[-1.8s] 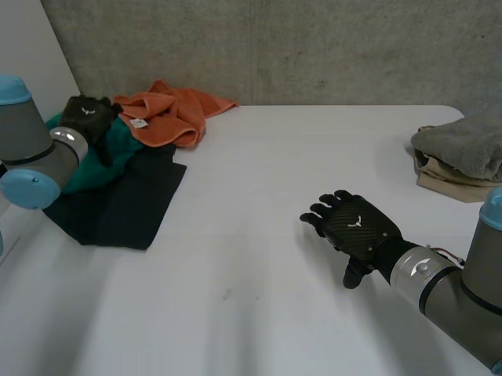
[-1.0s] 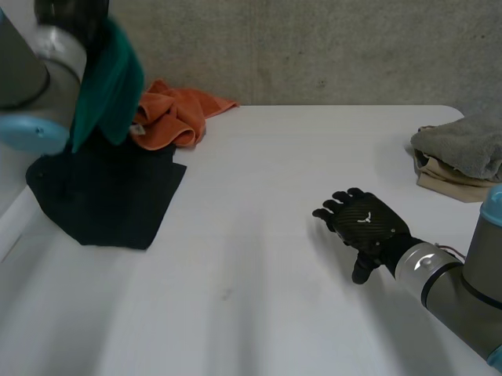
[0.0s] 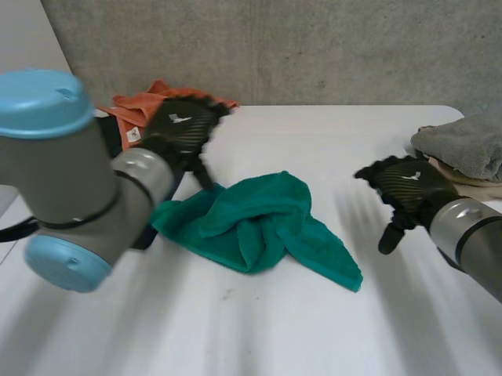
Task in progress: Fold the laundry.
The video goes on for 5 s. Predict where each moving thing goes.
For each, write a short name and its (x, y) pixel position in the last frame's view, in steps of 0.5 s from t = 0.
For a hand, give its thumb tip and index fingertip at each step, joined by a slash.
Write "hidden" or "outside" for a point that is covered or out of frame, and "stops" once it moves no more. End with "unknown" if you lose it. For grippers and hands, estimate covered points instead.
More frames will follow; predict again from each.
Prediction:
green towel: (257, 226) (269, 225) (281, 224) (291, 221) (313, 199) (332, 156) (323, 123) (332, 130) (290, 206) (287, 229) (287, 230)
left robot hand: (210, 189)/(228, 109) (194, 205)/(212, 145) (178, 221)/(195, 181) (179, 221)/(198, 187) (182, 184)/(197, 141) (199, 172)/(206, 113) (258, 236)/(262, 178) (267, 228)/(264, 195) (174, 174)/(184, 144) (170, 247)/(186, 199) (155, 268)/(172, 215)
right robot hand: (384, 249)/(356, 175) (380, 237)/(362, 183) (375, 225)/(368, 190) (384, 203)/(377, 178) (411, 150)/(401, 128) (436, 96)/(428, 77) outside outside (410, 158)/(393, 138) (401, 231)/(371, 195) (400, 251)/(366, 204)

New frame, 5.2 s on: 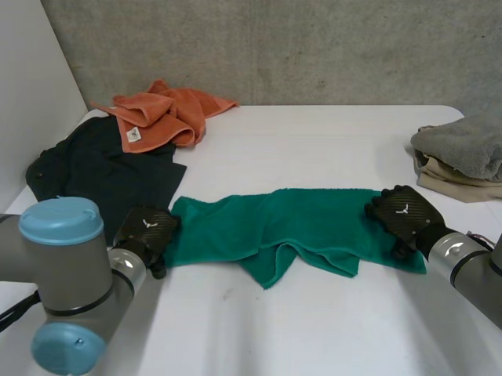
green towel: (290, 230) (278, 217) (267, 202) (212, 172) (222, 202) (231, 231) (247, 149) (271, 82) (271, 194) (272, 145) (265, 68)
left robot hand: (159, 274)/(177, 227) (165, 143)/(173, 114) (158, 143)/(170, 110) (124, 60)/(136, 23) (118, 125)/(129, 93) (111, 190)/(122, 163) (111, 188)/(122, 161) outside (126, 228)/(142, 202) (110, 290)/(136, 260) outside
right robot hand: (398, 255)/(368, 210) (411, 168)/(392, 132) (373, 248)/(359, 198) (332, 244)/(328, 204) (351, 241)/(339, 200) (369, 237)/(351, 196) (366, 225)/(348, 199) outside (441, 208)/(422, 191) (478, 258)/(447, 238) outside

